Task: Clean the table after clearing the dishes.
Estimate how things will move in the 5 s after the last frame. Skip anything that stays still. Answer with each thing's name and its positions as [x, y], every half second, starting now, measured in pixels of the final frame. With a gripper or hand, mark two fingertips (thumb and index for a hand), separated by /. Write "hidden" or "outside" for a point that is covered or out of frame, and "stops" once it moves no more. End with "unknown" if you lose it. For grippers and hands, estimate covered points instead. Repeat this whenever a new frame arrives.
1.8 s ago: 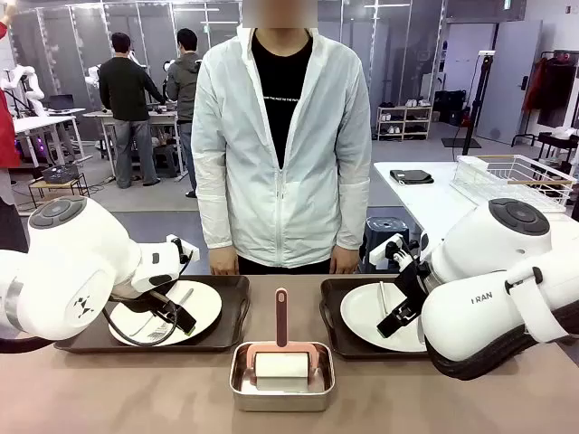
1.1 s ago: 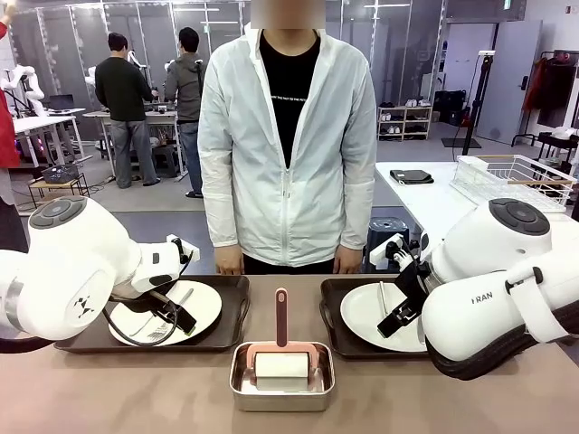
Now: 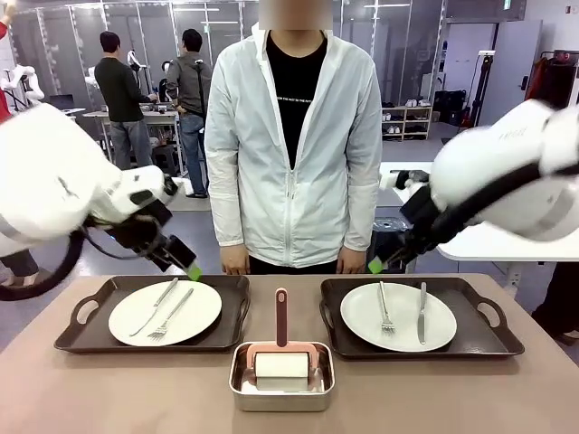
dark brown serving tray: [421, 318] [421, 318] [421, 318] [421, 318] [421, 318] [421, 318] [420, 318] [413, 310] [405, 290] [412, 259] [424, 222]
white round plate: [398, 316] [398, 316] [398, 316] [398, 316] [398, 316] [398, 316] [398, 316] [395, 310] [395, 288] [408, 256] [423, 220]
silver fork: [385, 309] [385, 309] [385, 309] [385, 309] [385, 309] [385, 309] [385, 309] [382, 303] [383, 284] [398, 255] [419, 222]
silver table knife: [422, 313] [422, 313] [422, 313] [422, 313] [422, 313] [422, 313] [422, 313] [416, 304] [408, 280] [413, 251] [423, 217]
hand on the left: [248, 272]/[242, 279] [243, 273]/[238, 280] [242, 273]/[236, 281] [242, 273]/[236, 281] [250, 272]/[244, 279] [283, 267]/[280, 275] [316, 270]/[316, 283] [318, 285]/[317, 301] [329, 284]/[327, 297] [361, 261]/[359, 271] [404, 230]/[400, 238]
hand on the right: [337, 271]/[344, 279] [335, 272]/[341, 279] [333, 272]/[339, 279] [332, 272]/[339, 279] [346, 270]/[352, 278] [402, 267]/[409, 276] [453, 272]/[465, 279] [436, 272]/[448, 273] [405, 248]/[415, 249] [396, 233]/[405, 235] outside
robot's left gripper: [193, 274]/[166, 266] [115, 228]/[115, 244] outside/[10, 250] outside outside stops
robot's right gripper: [402, 260]/[374, 265] [438, 240]/[425, 215] [534, 245]/[533, 206] outside outside outside outside outside outside outside [548, 254]/[539, 227]

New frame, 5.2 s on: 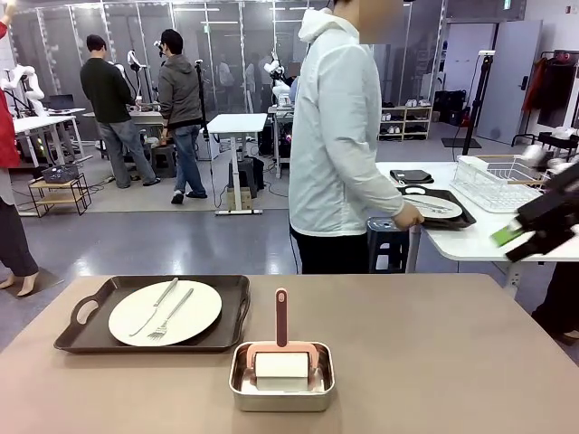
dark brown serving tray: [429, 207] [434, 198] stops
white round plate: [429, 206] hidden [437, 195] stops
silver fork: [427, 209] hidden hidden hidden [437, 195] [437, 195] hidden hidden hidden hidden hidden
silver table knife: [427, 203] hidden hidden hidden [435, 193] [435, 193] [435, 193] [435, 193] hidden hidden hidden
hand on the left: [422, 218]/[417, 224] [432, 211]/[428, 219] outside outside outside [440, 192]/[433, 199] [443, 179]/[436, 186] outside outside outside outside
robot's right gripper: [503, 261]/[490, 245] [431, 290]/[416, 291] [418, 294]/[404, 298] [419, 293]/[405, 298] [362, 296]/[355, 305] [325, 289]/[324, 301] [301, 286]/[300, 299] [290, 294]/[288, 308] [283, 303]/[281, 316] [281, 318]/[279, 326] [279, 323]/[278, 326]

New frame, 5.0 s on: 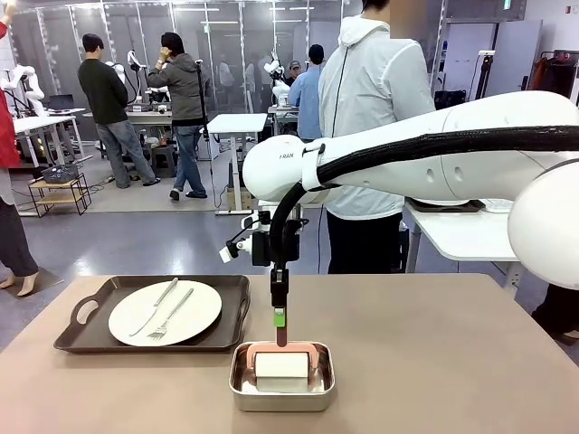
pink lint roller: [281, 345] [281, 336] [283, 316] [318, 263] [374, 252] [394, 263] [395, 263] [392, 267] [376, 289] [366, 305] [370, 311]
dark grey dish cloth: hidden hidden hidden hidden hidden [428, 167] [427, 166] [434, 156] hidden [411, 159] [418, 162]
hand on the left: outside outside [436, 193]/[427, 197] [442, 183]/[434, 189] [447, 165]/[442, 172] [440, 160]/[438, 167] [434, 162]/[432, 168] outside outside outside outside
robot's right gripper: [279, 323]/[278, 326] [278, 323]/[278, 324] [279, 292]/[276, 295] [319, 229]/[313, 230] [405, 238]/[396, 235] [412, 247]/[404, 244] [413, 247]/[404, 244] [411, 250]/[402, 247] [393, 274]/[386, 270] [381, 293]/[374, 288] [375, 303]/[368, 298]

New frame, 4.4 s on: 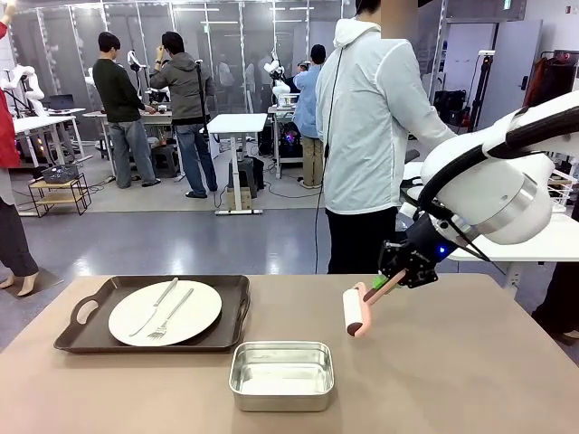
white round plate: [438, 195] hidden hidden hidden [474, 166] [477, 169] [479, 170] hidden hidden [530, 165] [530, 165]
pink lint roller: [365, 304] [369, 310] [373, 315] [376, 321] [416, 323] [455, 324] [487, 322] [509, 315] [532, 307] [529, 303] [528, 301]
dark grey dish cloth: [409, 158] [417, 161] [425, 164] [432, 167] [438, 164] [439, 164] [436, 164] [428, 166] [419, 167] hidden hidden
hand on the left: outside outside outside [441, 175]/[438, 183] [465, 171]/[471, 176] [467, 170]/[474, 175] [468, 169]/[475, 174] outside outside outside outside
robot's right gripper: [383, 290]/[376, 286] [375, 300]/[368, 296] [379, 308]/[373, 303] [394, 309]/[388, 305] [431, 309]/[424, 305] [467, 307]/[459, 304] [507, 307]/[497, 305] [529, 308]/[519, 307] [541, 284]/[531, 283] [536, 278]/[525, 277] [539, 277]/[528, 277]

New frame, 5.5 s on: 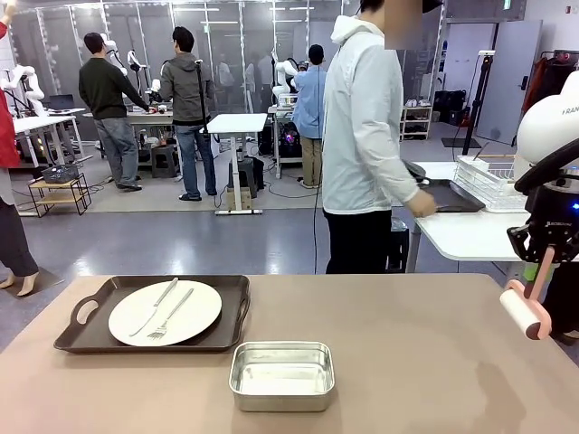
pink lint roller: [528, 301] [454, 292] [380, 284] [332, 296] [301, 322] [279, 346] [277, 352] [280, 346] stops
hand on the left: [435, 204]/[430, 215] [381, 190]/[379, 200] [327, 176]/[328, 185] [312, 189]/[311, 197] [321, 219]/[318, 228] [308, 248]/[302, 258] outside outside outside [240, 266]/[234, 275] [215, 272]/[210, 280]
hand on the right: outside outside [385, 225]/[393, 228] [382, 223]/[389, 226] [378, 219]/[383, 223] [364, 223]/[368, 229] [352, 239]/[356, 245] [357, 256]/[361, 262] [373, 269]/[378, 277] [356, 273]/[362, 282] [316, 273]/[323, 281]
robot's right gripper: [539, 277]/[528, 277] [504, 267]/[494, 268] [380, 265]/[375, 269] [316, 258]/[312, 262] [274, 295]/[272, 300] [275, 322]/[273, 328] [275, 332]/[273, 338] [278, 325]/[277, 329] [279, 319]/[276, 328] [282, 311]/[278, 324] [280, 299]/[274, 316]

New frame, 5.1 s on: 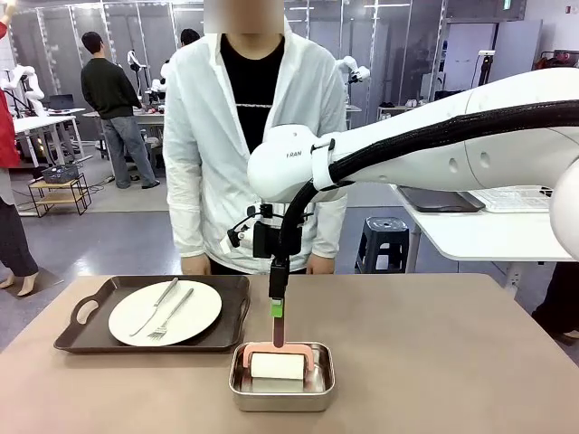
hand on the left: [209, 273]/[204, 281] [201, 273]/[196, 281] [230, 272]/[224, 280] [228, 273]/[223, 282] [228, 275]/[222, 283] [227, 275]/[222, 283] [227, 275]/[222, 283] [227, 275]/[222, 283] [223, 273]/[217, 282] [173, 269]/[166, 278] [124, 266]/[114, 275]
hand on the right: [308, 273]/[314, 281] [308, 273]/[314, 281] [324, 274]/[330, 282] [330, 274]/[336, 282] [329, 274]/[336, 282] [329, 275]/[336, 283] [329, 275]/[336, 283] [329, 275]/[336, 283] [326, 274]/[332, 282] [294, 270]/[298, 281] [261, 266]/[263, 280]
robot's right gripper: [280, 298]/[275, 315] [281, 298]/[275, 316] [281, 298]/[275, 316] [281, 298]/[275, 316] [282, 267]/[271, 277] [331, 234]/[318, 220] [434, 232]/[439, 201] [561, 249]/[572, 211] outside stops

